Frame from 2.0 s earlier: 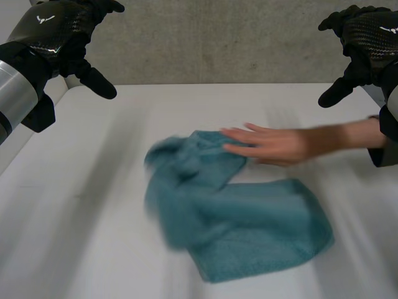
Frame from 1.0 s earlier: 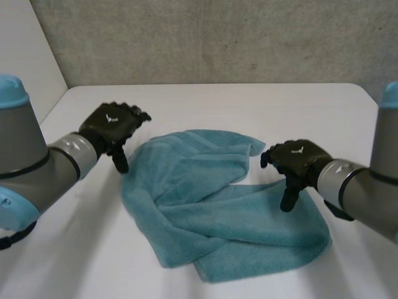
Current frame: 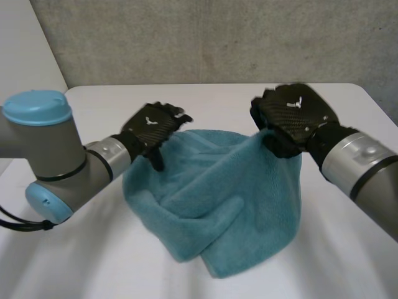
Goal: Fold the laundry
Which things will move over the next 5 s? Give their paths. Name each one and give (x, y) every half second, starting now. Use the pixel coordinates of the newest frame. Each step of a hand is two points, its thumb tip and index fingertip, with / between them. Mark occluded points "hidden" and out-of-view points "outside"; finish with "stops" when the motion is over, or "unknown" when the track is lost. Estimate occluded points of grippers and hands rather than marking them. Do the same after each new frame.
teal towel: (218, 196) (212, 184) (207, 171) (205, 168) (207, 175) (208, 130) (206, 94) (202, 155) (202, 175) stops
left robot hand: (160, 169)/(191, 120) (171, 196)/(193, 157) (182, 223)/(196, 195) (175, 210)/(188, 178) (166, 175)/(186, 137) (161, 123)/(179, 102) (131, 86)/(143, 64) (149, 196)/(168, 154) (164, 210)/(191, 159) (151, 187)/(180, 156) (149, 191)/(172, 170)
right robot hand: (266, 142)/(259, 127) (270, 133)/(263, 119) (274, 125)/(267, 111) (276, 128)/(270, 114) (275, 141)/(270, 126) (275, 143)/(270, 128) outside (285, 143)/(277, 127) (292, 156)/(283, 140) (290, 162)/(281, 146) (289, 164)/(279, 148)

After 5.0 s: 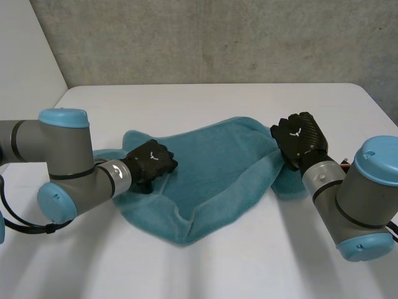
teal towel: (201, 176) (201, 176) (201, 176) (200, 166) (205, 188) (205, 22) (199, 130) (208, 164) (208, 164) (204, 169) (200, 173)
left robot hand: (149, 191)/(172, 170) (149, 191)/(171, 171) (147, 193)/(167, 175) (106, 142)/(118, 125) (40, 217)/(57, 192) outside (70, 127)/(72, 112) (60, 153)/(62, 135) (54, 157)/(56, 140) (58, 152)/(62, 135) (62, 146)/(68, 130)
right robot hand: (289, 164)/(279, 148) (288, 166)/(279, 149) (288, 166)/(279, 149) (299, 161)/(290, 145) (333, 209)/(312, 190) outside (301, 143)/(293, 128) (320, 210)/(297, 168) (339, 204)/(322, 166) (346, 182)/(329, 153) (352, 161)/(337, 139)

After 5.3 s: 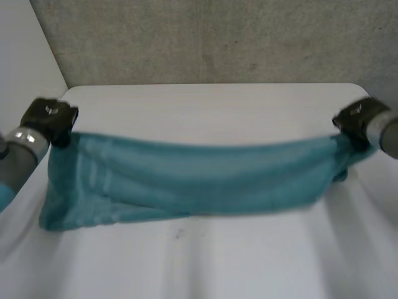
teal towel: (198, 176) (200, 165) (202, 154) (204, 147) (205, 146) (205, 146) (210, 160) (216, 178) (220, 166) (222, 157) (222, 159)
left robot hand: (64, 143)/(72, 128) (65, 145)/(71, 129) (67, 148)/(70, 131) (68, 150)/(70, 132) (67, 146)/(69, 129) (68, 149)/(69, 132) (60, 179)/(65, 163) (50, 215)/(58, 199) (77, 170)/(83, 156) (99, 137)/(105, 110) (102, 161)/(110, 108)
right robot hand: (356, 148)/(341, 131) (344, 163)/(330, 142) (332, 179)/(319, 153) (327, 187)/(315, 158) (333, 190)/(324, 169) (335, 186)/(328, 174) (360, 197)/(353, 187) (392, 214)/(383, 202) (365, 171)/(358, 158) (344, 134)/(338, 107) (349, 153)/(342, 111)

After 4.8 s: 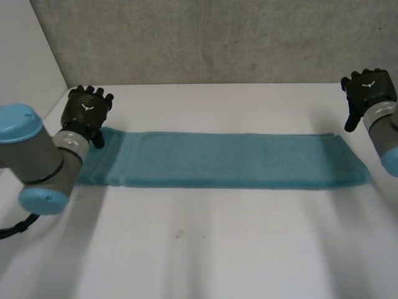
teal towel: (222, 159) (222, 159) (222, 159) (291, 170) (243, 165) (232, 166) (230, 165) (231, 165) (232, 165) (220, 166) (203, 167)
left robot hand: (101, 146)/(111, 97) (104, 182)/(110, 126) (104, 184)/(109, 129) (101, 186)/(106, 130) (99, 187)/(103, 131) (126, 178)/(135, 120) (131, 179)/(141, 119) (127, 174)/(136, 114) (130, 180)/(140, 119) (130, 177)/(140, 117) (144, 163)/(152, 104)
right robot hand: (348, 130)/(343, 82) (349, 186)/(339, 154) (354, 177)/(349, 163) outside (176, 183)/(161, 165) (276, 193)/(266, 155) (282, 174)/(275, 157) (194, 200)/(175, 166) (300, 189)/(292, 157) (246, 185)/(239, 167) (182, 176)/(169, 145)

